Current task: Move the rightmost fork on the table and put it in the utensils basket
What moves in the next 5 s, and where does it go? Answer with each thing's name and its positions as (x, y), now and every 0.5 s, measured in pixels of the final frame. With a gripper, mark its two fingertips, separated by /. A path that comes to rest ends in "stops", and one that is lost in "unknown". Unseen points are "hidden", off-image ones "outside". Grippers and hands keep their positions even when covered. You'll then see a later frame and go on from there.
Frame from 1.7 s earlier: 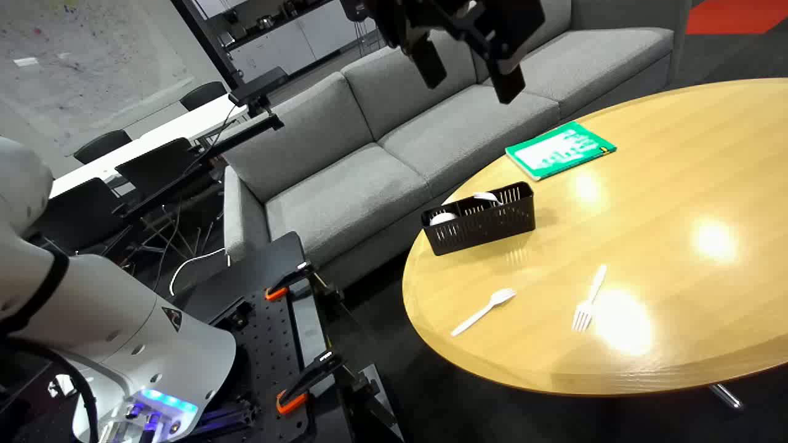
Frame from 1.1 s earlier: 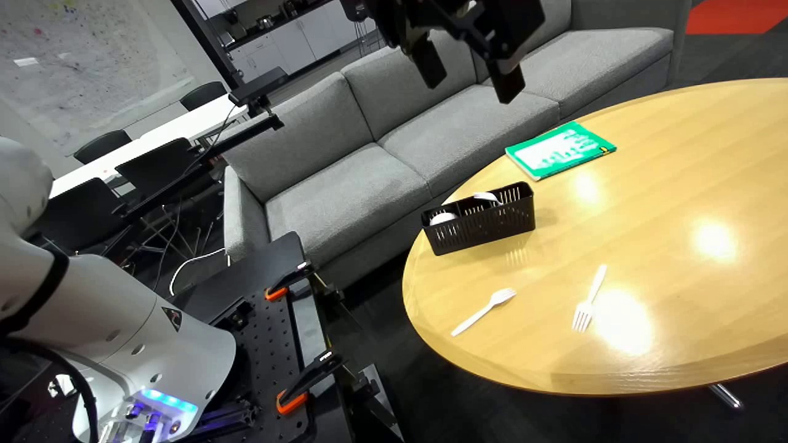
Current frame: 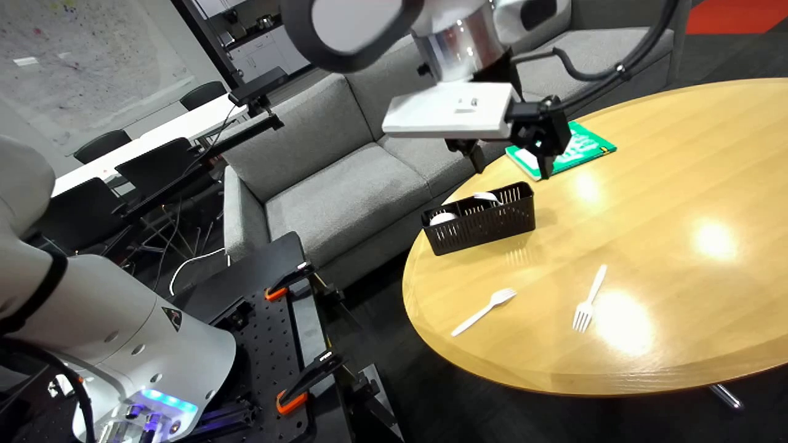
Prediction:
white plastic fork: (590, 298) (590, 298) (590, 298) (590, 298) (590, 298) (590, 298) (590, 298) (590, 298) (591, 299) (573, 279) (540, 248)
gripper: (548, 172)/(486, 169) (565, 228)/(508, 218) (567, 242)/(511, 231) (568, 246)/(514, 236) (589, 262)/(535, 253) (607, 284)/(554, 273) (624, 297)/(570, 284) (616, 303)/(588, 296) (603, 301)/(597, 299) (588, 287)/(582, 285) (548, 253)/(542, 250)

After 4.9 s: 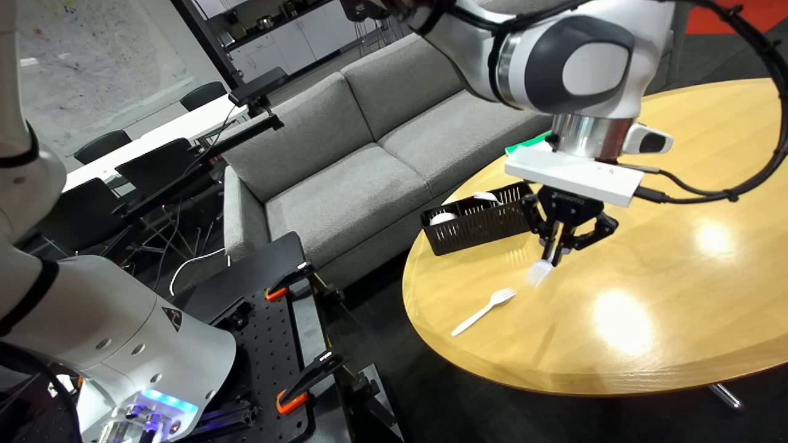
white plastic fork: (550, 255) (512, 228) (473, 201) (447, 181) (446, 174) (445, 167) (449, 164) (461, 167) (474, 174) (482, 184) (489, 194)
gripper: (558, 265)/(551, 262) (545, 259)/(539, 257) (484, 230)/(480, 226) (443, 172)/(442, 168) (444, 166)/(444, 162) (445, 169)/(445, 165) (451, 167)/(452, 163) (463, 172)/(463, 168) (475, 177)/(475, 174) (479, 186)/(482, 168) (497, 175)/(501, 141)

